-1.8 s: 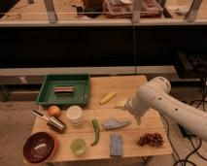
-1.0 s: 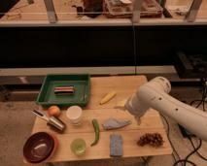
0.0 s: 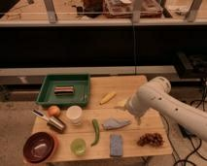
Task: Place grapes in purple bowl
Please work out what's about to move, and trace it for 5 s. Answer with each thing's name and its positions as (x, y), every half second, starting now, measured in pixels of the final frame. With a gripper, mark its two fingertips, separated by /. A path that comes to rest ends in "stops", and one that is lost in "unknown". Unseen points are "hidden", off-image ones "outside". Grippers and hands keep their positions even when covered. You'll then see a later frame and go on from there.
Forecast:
robot's right gripper: (136, 122)/(115, 108) (140, 127)/(119, 113) (149, 138)/(130, 123) (152, 140)/(133, 124) (152, 140)/(133, 124) (152, 140)/(133, 124) (152, 140)/(133, 125) (153, 146)/(134, 130) (153, 146)/(134, 130) (149, 142)/(139, 133) (145, 137)/(144, 136)

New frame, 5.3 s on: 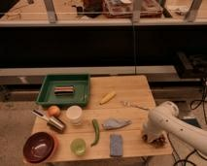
bunch of dark red grapes: (154, 139) (151, 137) (143, 134) (117, 134) (101, 136) (102, 135) (78, 125) (45, 116) (30, 127) (31, 132) (32, 138)
robot's right gripper: (145, 137)/(144, 136) (144, 138)/(143, 137) (139, 134)/(137, 133) (112, 136)/(110, 135) (100, 138)/(98, 138) (98, 136)/(96, 136) (76, 127)/(74, 127) (44, 122)/(42, 122) (27, 132)/(25, 133) (30, 139)/(25, 141) (39, 139)/(18, 150)

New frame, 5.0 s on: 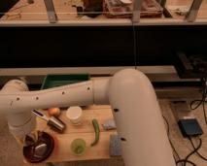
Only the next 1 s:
bunch of dark red grapes: (32, 138) (35, 140) (39, 142)
robot's right gripper: (39, 139)/(18, 150) (47, 136)/(16, 149) (52, 128)/(22, 137)

